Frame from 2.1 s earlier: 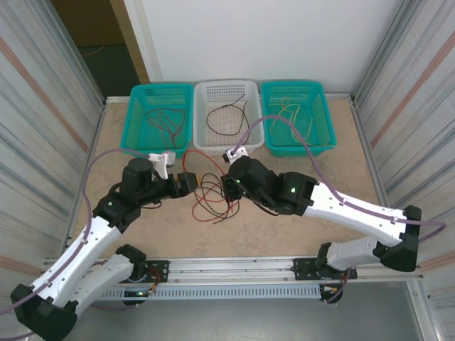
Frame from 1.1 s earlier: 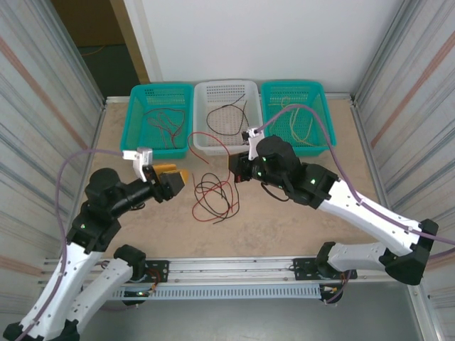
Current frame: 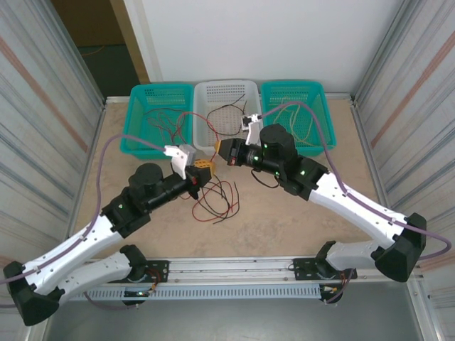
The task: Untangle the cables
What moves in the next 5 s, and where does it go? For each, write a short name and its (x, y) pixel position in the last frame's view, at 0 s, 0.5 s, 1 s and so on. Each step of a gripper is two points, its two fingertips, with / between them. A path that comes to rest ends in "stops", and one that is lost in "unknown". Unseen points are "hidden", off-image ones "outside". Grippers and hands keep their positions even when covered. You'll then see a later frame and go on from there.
red cable: (197, 144) (173, 152) (163, 135) (169, 112) (167, 125) stops
black cable: (215, 194) (215, 194) (215, 194) (215, 194) (215, 194) (215, 194) (215, 194) (214, 192) (217, 185) (222, 175) (217, 164)
red cable: (215, 203) (215, 203) (215, 203) (215, 203) (215, 203) (215, 203) (215, 203) (213, 202) (216, 204) (223, 207) (222, 207)
robot's left gripper: (214, 165)/(214, 165) (203, 156)/(204, 156) (170, 109)/(171, 109) (180, 84)/(181, 84) (170, 109)/(181, 106) (180, 176)/(187, 175) (179, 192)/(185, 191) (182, 190)/(189, 188) (204, 173)/(213, 176) (229, 177)/(233, 180) (223, 162)/(223, 162)
robot's right gripper: (217, 144)/(218, 144) (221, 146)/(230, 149) (246, 160)/(258, 163) (242, 171)/(253, 172) (233, 182)/(245, 183) (231, 193)/(238, 192) (233, 185)/(238, 185) (234, 183)/(234, 183) (224, 149)/(224, 149) (229, 131)/(229, 131) (236, 139)/(245, 139)

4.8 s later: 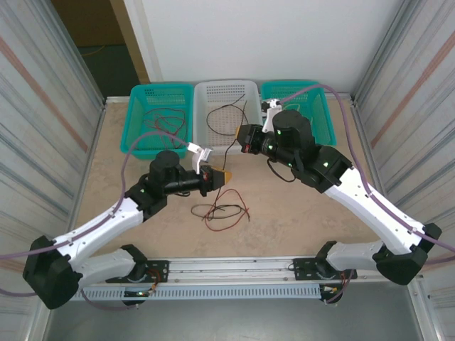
black cable: (225, 169) (204, 155) (193, 151) (191, 152) (209, 162) (227, 102) (239, 101) (237, 128) stops
red cable: (227, 210) (215, 204) (210, 202) stops
black cable: (220, 212) (208, 208) stops
robot's left gripper: (231, 175)/(231, 175) (212, 141)/(212, 141) (210, 142)/(211, 142) (200, 143)/(201, 143) (180, 171)/(194, 168) (179, 194)/(192, 191) (180, 200)/(192, 197) (178, 202)/(191, 198) (178, 205)/(189, 201) (180, 208)/(186, 205) (182, 208)/(187, 206)
robot's right gripper: (238, 130)/(239, 130) (216, 182)/(231, 177) (202, 179)/(211, 175) (206, 178)/(206, 178) (214, 151)/(214, 151) (231, 90)/(231, 90) (239, 83)/(246, 85) (222, 123)/(238, 124) (214, 194)/(227, 190) (224, 199)/(233, 197) (228, 201)/(236, 200)

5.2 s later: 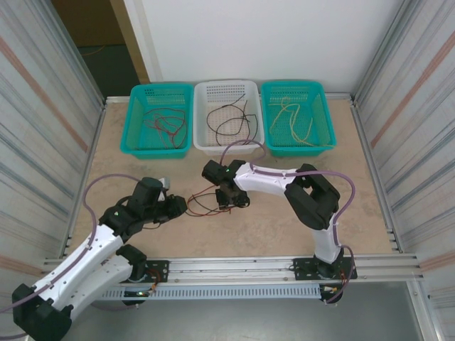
red cable: (211, 200) (211, 200) (213, 200) (212, 200) (212, 201) (211, 202) (213, 206) (225, 207) (232, 205) stops
black cable: (207, 205) (207, 205) (207, 205) (207, 205) (207, 205) (207, 205) (207, 207) (223, 209) (234, 208) stops
robot's left gripper: (183, 207)/(187, 205) (185, 207)/(188, 205) (185, 205)/(189, 204) (185, 205)/(192, 202) (182, 202)/(190, 200) (179, 202)/(186, 200) (176, 199)/(182, 196) (177, 199)/(185, 195) (190, 194)/(196, 191) (189, 198)/(194, 194) (187, 199)/(192, 196)
robot's right gripper: (226, 206)/(236, 204) (231, 208)/(232, 208) (230, 208)/(234, 208) (231, 198)/(231, 198) (222, 195)/(233, 192) (210, 211)/(221, 208) (212, 223)/(220, 218) (218, 218)/(218, 218) (211, 193)/(212, 193) (243, 206)/(252, 206) (248, 208)/(255, 209)

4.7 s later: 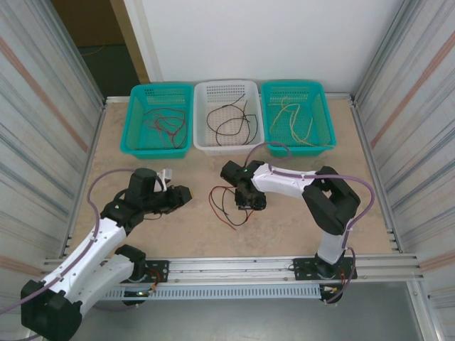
red cable: (232, 205) (232, 203) (230, 201) (225, 197) (221, 193) (223, 187) (223, 181) (223, 175) (167, 110) (160, 102) (163, 122)
robot's left gripper: (188, 199)/(193, 196) (187, 199)/(192, 196) (188, 198)/(194, 195) (188, 197)/(196, 194) (193, 188)/(203, 184) (201, 169)/(215, 174) (210, 164)/(211, 164) (206, 153)/(206, 153) (148, 95)/(149, 95) (138, 90)/(145, 87) (152, 108)/(165, 104)
robot's right gripper: (246, 207)/(254, 207) (250, 209)/(255, 209) (250, 212)/(255, 212) (252, 211)/(253, 211) (242, 190)/(242, 190) (237, 182)/(238, 182) (239, 178)/(240, 178) (237, 175)/(252, 168) (250, 175)/(268, 169) (250, 176)/(266, 172) (241, 182)/(255, 178)

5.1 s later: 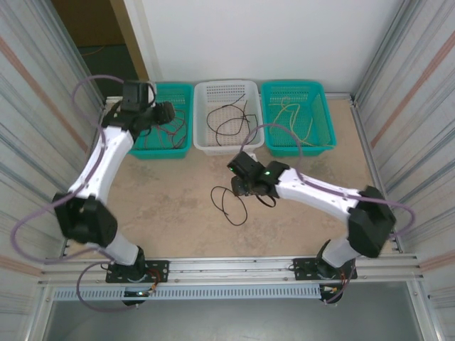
black cable: (229, 205) (230, 205) (232, 208) (214, 196) (217, 195) (218, 186) (216, 177) (215, 175) (215, 178) (217, 166) (229, 120)
robot's left gripper: (157, 115)/(170, 111) (162, 177)/(171, 175) (169, 180)/(177, 177) (203, 185)/(211, 183) (212, 179)/(213, 178) (211, 170)/(211, 170) (208, 160)/(209, 160) (206, 157)/(206, 157) (187, 163)/(188, 163) (179, 173)/(185, 176) (175, 180)/(191, 183)
robot's right gripper: (238, 186)/(251, 183) (222, 212)/(231, 210) (226, 212)/(226, 212) (217, 202)/(217, 202) (213, 201)/(213, 201) (225, 187)/(243, 182) (224, 183)/(239, 181) (227, 184)/(230, 184) (238, 181)/(238, 181) (246, 172)/(246, 172) (257, 120)/(257, 120)

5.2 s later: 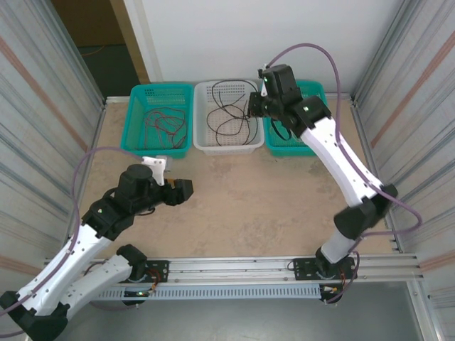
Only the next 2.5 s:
black cable: (234, 102) (232, 117) (231, 121) stops
robot's left gripper: (178, 182)/(193, 183) (170, 183)/(188, 184) (151, 163)/(179, 163) (120, 167)/(147, 162) (127, 166)/(152, 163) (136, 157)/(160, 158)
robot's right gripper: (254, 101)/(255, 101) (246, 111)/(259, 115) (288, 142)/(314, 143) (329, 168)/(355, 182) (321, 170)/(345, 180) (307, 157)/(330, 160)

